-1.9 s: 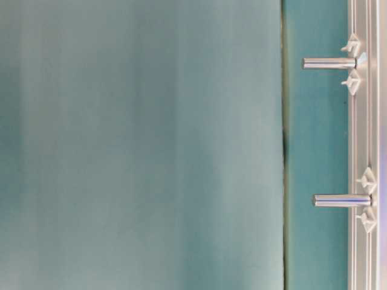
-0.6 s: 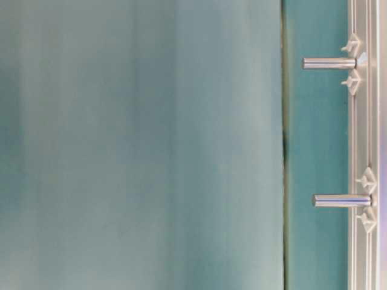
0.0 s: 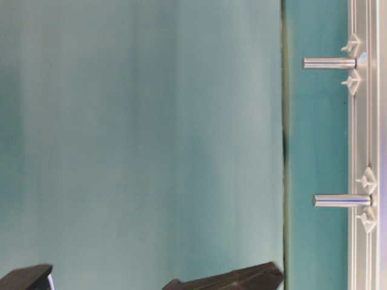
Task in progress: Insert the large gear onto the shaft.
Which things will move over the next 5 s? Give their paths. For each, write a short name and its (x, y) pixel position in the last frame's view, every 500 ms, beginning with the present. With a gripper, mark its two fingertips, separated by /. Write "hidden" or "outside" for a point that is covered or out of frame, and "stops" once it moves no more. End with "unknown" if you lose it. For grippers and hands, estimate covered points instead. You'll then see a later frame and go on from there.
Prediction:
black robot gripper: (280, 272)/(275, 267) (326, 253)/(321, 247) outside outside outside outside outside outside outside outside outside

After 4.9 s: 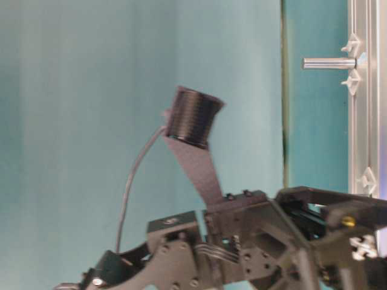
large blue gear: hidden hidden hidden hidden hidden hidden hidden hidden hidden (386, 190) (345, 165)

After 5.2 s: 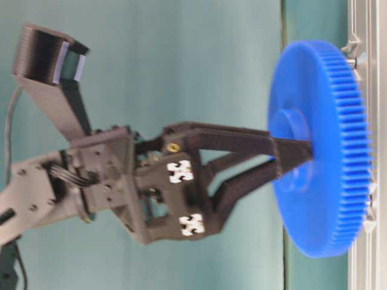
large blue gear: (319, 149) (267, 126) (242, 100) (253, 78) (275, 62) (289, 61) (303, 60) (306, 59) (305, 60) (305, 63) (305, 63)
black robot gripper: (312, 150)/(287, 145) (260, 130)/(241, 125) (237, 102)/(221, 100) (249, 78)/(232, 77) (272, 57)/(253, 57) (287, 56)/(268, 56) (301, 55)/(282, 55) (304, 52)/(286, 53) (303, 53)/(285, 53) (302, 59)/(283, 58) (302, 58)/(283, 58)

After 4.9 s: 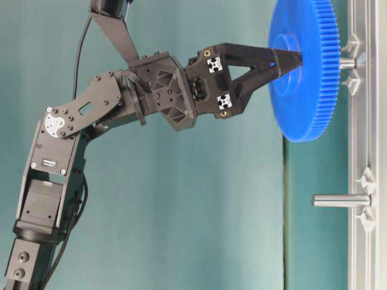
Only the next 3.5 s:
large blue gear: (305, 63) (304, 62) (305, 62) (314, 62) (345, 62) stops
black robot gripper: (302, 59)/(283, 58) (301, 57)/(283, 57) (301, 55)/(276, 55) (300, 56)/(269, 56) (296, 61)/(258, 61) (289, 59)/(252, 58) (251, 55)/(221, 55) (209, 52)/(184, 53)

